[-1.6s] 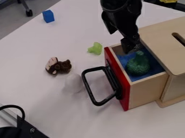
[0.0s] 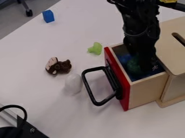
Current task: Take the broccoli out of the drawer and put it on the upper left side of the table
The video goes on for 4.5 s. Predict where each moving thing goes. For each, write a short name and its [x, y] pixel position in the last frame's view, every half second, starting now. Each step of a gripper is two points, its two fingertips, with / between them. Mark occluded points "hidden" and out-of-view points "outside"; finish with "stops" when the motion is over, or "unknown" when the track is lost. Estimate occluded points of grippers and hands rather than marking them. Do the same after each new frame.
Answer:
dark green toy broccoli: [138, 65] [137, 65] [131, 60] [126, 43] [92, 25] [59, 18] [43, 34] [45, 44] [47, 45] [47, 45]
black robot gripper: [132, 55]/[146, 70] [132, 58]/[140, 67] [127, 55]/[132, 62] [121, 40]/[125, 46] [87, 21]/[92, 26] [54, 14]/[60, 18] [37, 31]/[45, 34] [38, 41]/[47, 44] [36, 41]/[53, 44] [25, 23]/[45, 28]

